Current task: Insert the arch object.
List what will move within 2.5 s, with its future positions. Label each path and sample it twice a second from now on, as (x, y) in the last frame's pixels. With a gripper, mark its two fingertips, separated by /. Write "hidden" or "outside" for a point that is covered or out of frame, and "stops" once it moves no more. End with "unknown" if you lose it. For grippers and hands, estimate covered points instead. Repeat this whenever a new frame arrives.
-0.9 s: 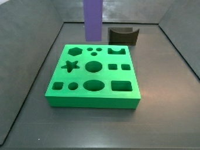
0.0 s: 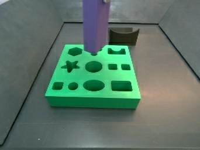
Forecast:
purple arch block: (96, 21) (109, 18) (120, 16) (121, 18) (122, 25) (122, 32)
robot gripper: (107, 2)/(94, 0) outside outside (126, 7)/(125, 3) (125, 20)/(124, 15) (124, 25)/(123, 20)

